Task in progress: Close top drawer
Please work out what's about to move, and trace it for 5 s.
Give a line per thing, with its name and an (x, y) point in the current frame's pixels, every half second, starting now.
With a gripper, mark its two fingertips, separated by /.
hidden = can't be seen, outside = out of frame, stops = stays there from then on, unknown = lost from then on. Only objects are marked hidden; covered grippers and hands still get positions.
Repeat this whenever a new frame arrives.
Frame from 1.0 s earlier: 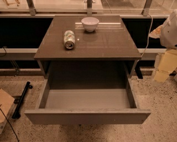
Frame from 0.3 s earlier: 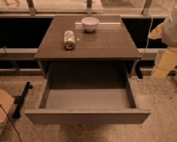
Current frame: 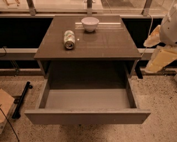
gray top drawer: (88, 92) (88, 92) (88, 92) (88, 92) (88, 92) (88, 92) (88, 92) (88, 92) (88, 92) (88, 90) (88, 88)
robot gripper with yellow fingers: (144, 45)/(147, 71) (142, 61)/(145, 71) (140, 71)/(143, 75) (137, 78)/(140, 82) (133, 88)/(136, 93) (133, 98)/(136, 102) (136, 111)/(137, 115) (134, 112)/(135, 116) (129, 115)/(131, 119) (125, 115)/(127, 119) (122, 112)/(124, 116)

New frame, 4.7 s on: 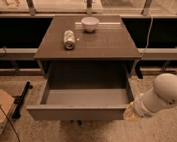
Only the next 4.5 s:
gray top drawer: (88, 90) (88, 87) (88, 84) (88, 81) (88, 79) (88, 76) (88, 75) (88, 73) (88, 70) (88, 67)
robot gripper with yellow fingers: (124, 115)/(125, 119) (121, 111)/(123, 114) (119, 107)/(120, 110) (116, 103)/(118, 106) (113, 99)/(114, 102) (110, 96)/(111, 98) (109, 93)/(109, 95) (108, 91)/(109, 94) (109, 83)/(108, 98) (109, 74)/(108, 101)

